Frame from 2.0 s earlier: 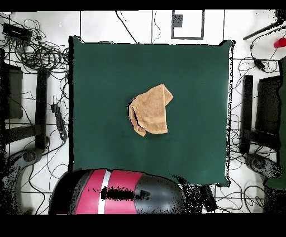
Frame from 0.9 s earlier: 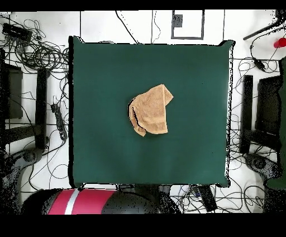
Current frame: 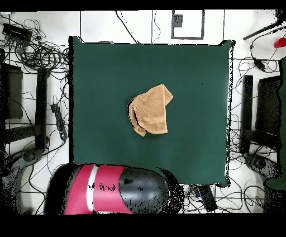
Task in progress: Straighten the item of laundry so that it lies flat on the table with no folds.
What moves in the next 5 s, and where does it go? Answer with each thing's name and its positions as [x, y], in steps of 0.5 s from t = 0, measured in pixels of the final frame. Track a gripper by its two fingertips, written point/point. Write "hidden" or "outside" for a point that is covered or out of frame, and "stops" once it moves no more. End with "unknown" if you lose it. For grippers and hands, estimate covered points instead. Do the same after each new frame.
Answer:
gripper: [116, 197]/[124, 198] [121, 181]/[128, 181] [122, 177]/[129, 178] [122, 177]/[129, 177] [122, 190]/[130, 190] [122, 195]/[130, 196] [118, 199]/[126, 200] [106, 202]/[114, 201] [102, 200]/[111, 199] [100, 202]/[109, 201] [88, 208]/[98, 205]

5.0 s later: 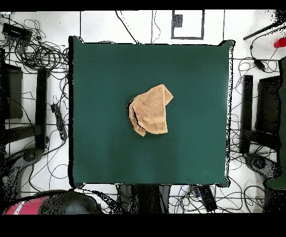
gripper: [88, 208]/[98, 205] [108, 200]/[117, 201] [118, 202]/[125, 204] [121, 198]/[129, 200] [117, 191]/[125, 192] [115, 194]/[122, 196] [114, 193]/[121, 195] [114, 185]/[122, 186] [114, 172]/[122, 174] [115, 165]/[124, 167] [109, 164]/[117, 166]

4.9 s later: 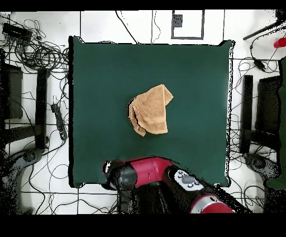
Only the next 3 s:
gripper: [110, 165]/[119, 166] [108, 160]/[117, 162] [98, 170]/[106, 173] [97, 173]/[106, 175] [107, 163]/[115, 165] [108, 163]/[115, 165] [110, 163]/[117, 166]

